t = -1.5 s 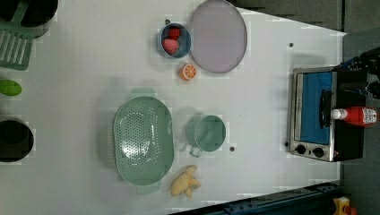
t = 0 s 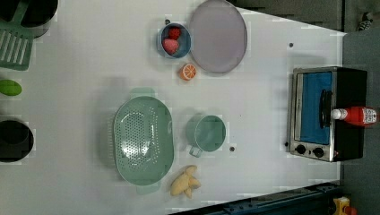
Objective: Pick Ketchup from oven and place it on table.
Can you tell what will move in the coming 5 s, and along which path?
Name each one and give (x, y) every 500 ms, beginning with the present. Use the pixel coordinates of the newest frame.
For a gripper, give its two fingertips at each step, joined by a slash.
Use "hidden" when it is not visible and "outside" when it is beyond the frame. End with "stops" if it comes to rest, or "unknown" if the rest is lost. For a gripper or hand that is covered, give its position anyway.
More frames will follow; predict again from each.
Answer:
red ketchup bottle: (356, 116) (356, 115) (358, 114) (360, 107) (364, 97) (359, 91) (316, 99) (274, 108) (254, 110) (246, 116) (246, 116)
black robot gripper: outside outside (366, 97)/(364, 125) (367, 91)/(368, 118) (368, 82)/(374, 107) (359, 76)/(371, 100) (314, 86)/(328, 107) (268, 97)/(285, 114) (249, 100)/(264, 115) (250, 96)/(262, 114) (291, 66)/(303, 91)

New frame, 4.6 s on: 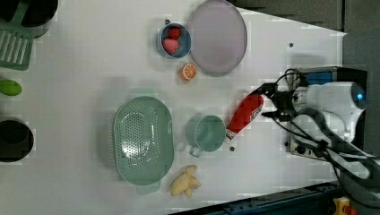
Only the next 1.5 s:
black robot gripper: (250, 95)/(262, 114) (296, 63)/(308, 89) (330, 60)/(341, 89) (349, 78)/(364, 106)

